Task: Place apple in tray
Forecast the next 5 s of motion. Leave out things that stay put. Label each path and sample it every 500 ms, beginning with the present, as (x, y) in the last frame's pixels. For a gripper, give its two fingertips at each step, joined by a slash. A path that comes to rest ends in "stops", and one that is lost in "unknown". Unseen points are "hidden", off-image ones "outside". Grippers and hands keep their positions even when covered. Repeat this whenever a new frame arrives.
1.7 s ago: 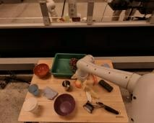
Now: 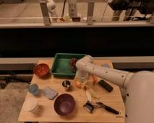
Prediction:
red-yellow apple: (79, 84) (79, 83) (79, 78) (78, 68) (76, 62) (77, 64) (77, 64) (77, 65) (78, 67) (78, 69) (78, 70)
robot's right gripper: (82, 85)/(76, 80) (79, 81)/(79, 80) (79, 78)/(79, 77) (78, 64)/(77, 63) (76, 61)/(75, 60) (77, 62)/(76, 62) (77, 63)/(77, 63) (79, 67)/(74, 62) (82, 69)/(72, 60) stops

